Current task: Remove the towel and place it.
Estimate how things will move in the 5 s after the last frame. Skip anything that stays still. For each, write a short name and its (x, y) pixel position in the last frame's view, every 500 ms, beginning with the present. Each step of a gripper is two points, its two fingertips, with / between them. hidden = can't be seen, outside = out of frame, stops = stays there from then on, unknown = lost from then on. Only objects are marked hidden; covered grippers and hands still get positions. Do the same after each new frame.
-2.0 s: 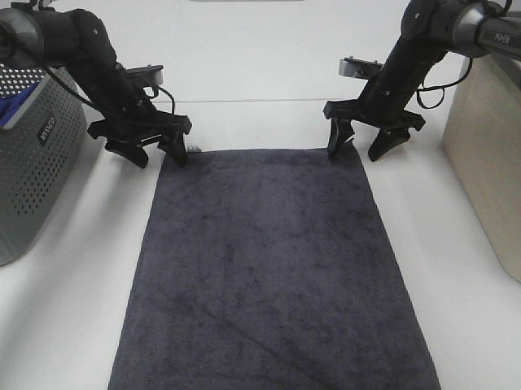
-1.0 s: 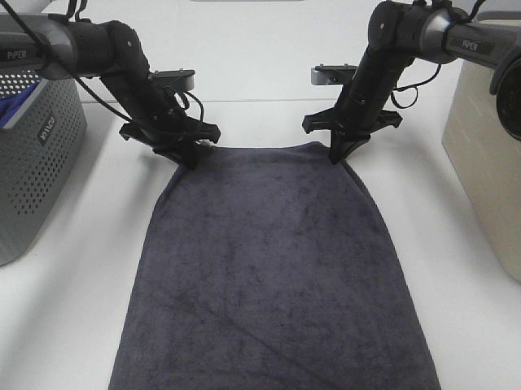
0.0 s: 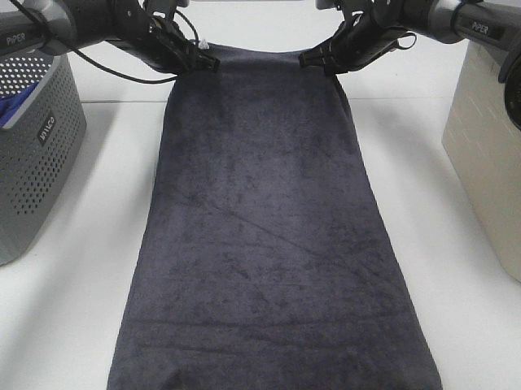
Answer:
dark grey towel: (267, 241) (267, 243) (267, 247) (267, 253) stops
left gripper: (194, 71)/(200, 69) (193, 82)/(200, 81) (194, 95)/(201, 93) (194, 108)/(206, 106) (189, 107)/(214, 104) (189, 84)/(210, 85) (188, 95)/(212, 95) (185, 112)/(210, 107) (175, 107)/(197, 98) (182, 97)/(205, 87) (190, 104)/(214, 95)
right gripper: (325, 73)/(331, 73) (324, 73)/(331, 73) (323, 86)/(330, 87) (320, 103)/(331, 102) (317, 98)/(341, 92) (326, 78)/(356, 68) (332, 80)/(375, 66) (337, 87)/(381, 75) stops

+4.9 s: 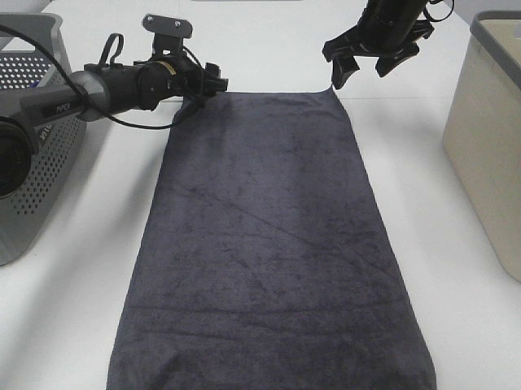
left gripper: (194, 99)/(218, 90) (178, 117)/(201, 108) (176, 81)/(199, 77) (167, 29)/(190, 34) outside outside outside outside outside outside outside
right gripper: (338, 89)/(381, 76) (339, 95)/(383, 83) (351, 66)/(396, 54) (370, 9)/(414, 0) outside outside outside outside outside outside outside

